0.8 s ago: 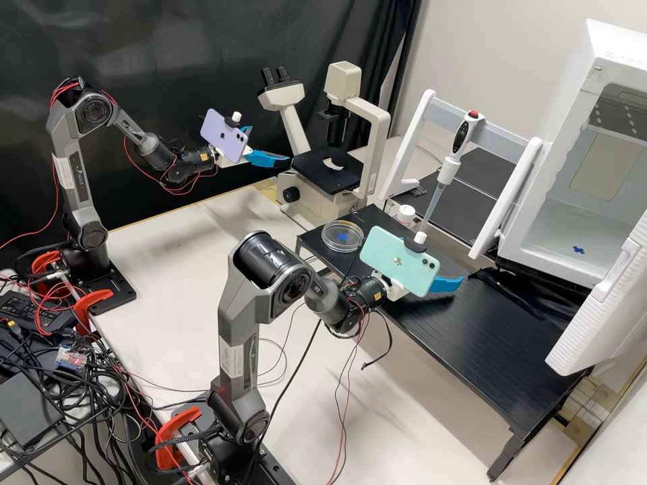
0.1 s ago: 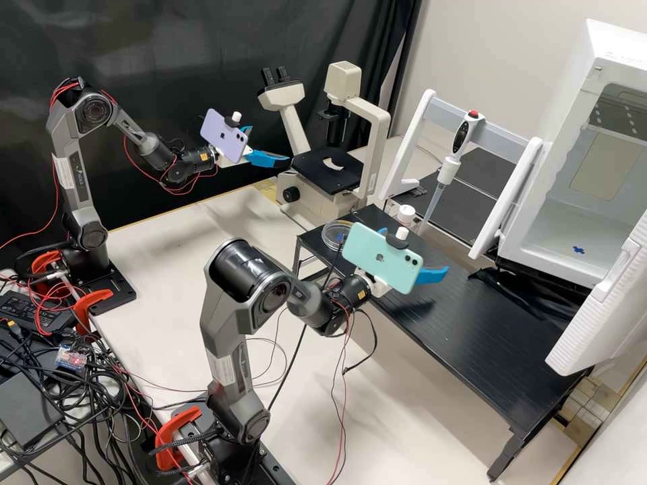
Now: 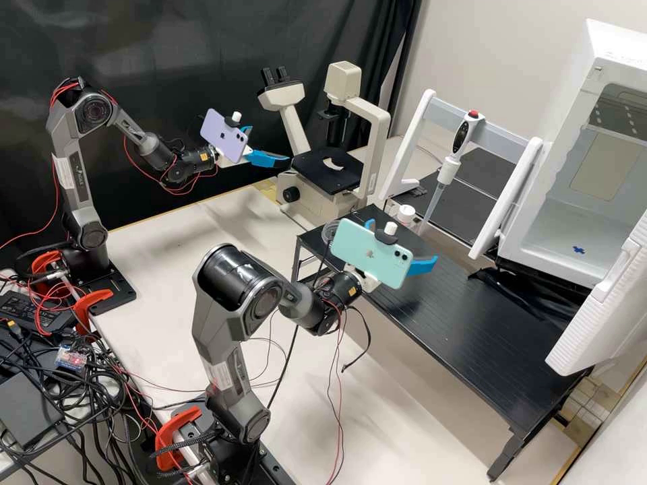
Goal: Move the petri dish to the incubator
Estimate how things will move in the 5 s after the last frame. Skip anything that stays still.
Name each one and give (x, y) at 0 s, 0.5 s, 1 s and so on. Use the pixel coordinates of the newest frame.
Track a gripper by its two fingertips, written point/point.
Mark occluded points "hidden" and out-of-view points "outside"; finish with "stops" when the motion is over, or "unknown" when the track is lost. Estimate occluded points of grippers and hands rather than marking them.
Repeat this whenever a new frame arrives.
clear petri dish: (343, 236) hidden (343, 236) (343, 236) (343, 236) (343, 236) (365, 247) (434, 260) (527, 257) hidden hidden
robot's right gripper: (432, 263)/(377, 228) (377, 236)/(318, 215) (365, 248)/(313, 230) (360, 246)/(323, 233) (360, 246)/(323, 233) (360, 246)/(323, 233) (372, 251)/(335, 236) (458, 288)/(421, 262) (546, 276)/(507, 244) (602, 258)/(564, 224) (608, 251)/(570, 223)

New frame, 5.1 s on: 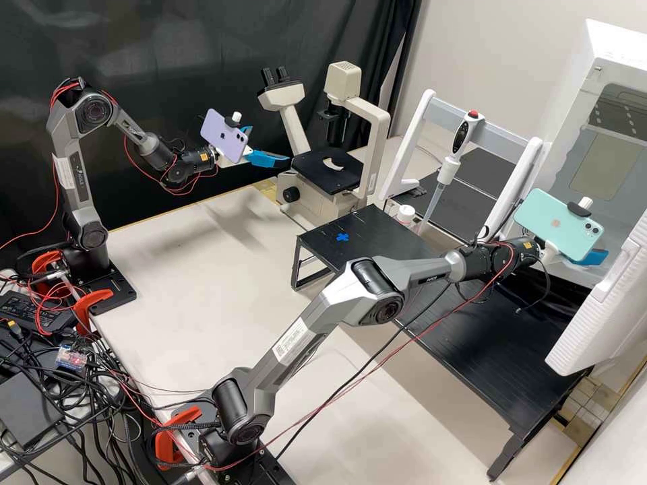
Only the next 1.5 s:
robot's right gripper: (606, 253)/(569, 225) (614, 268)/(557, 225) (602, 271)/(545, 229) (607, 287)/(549, 234)

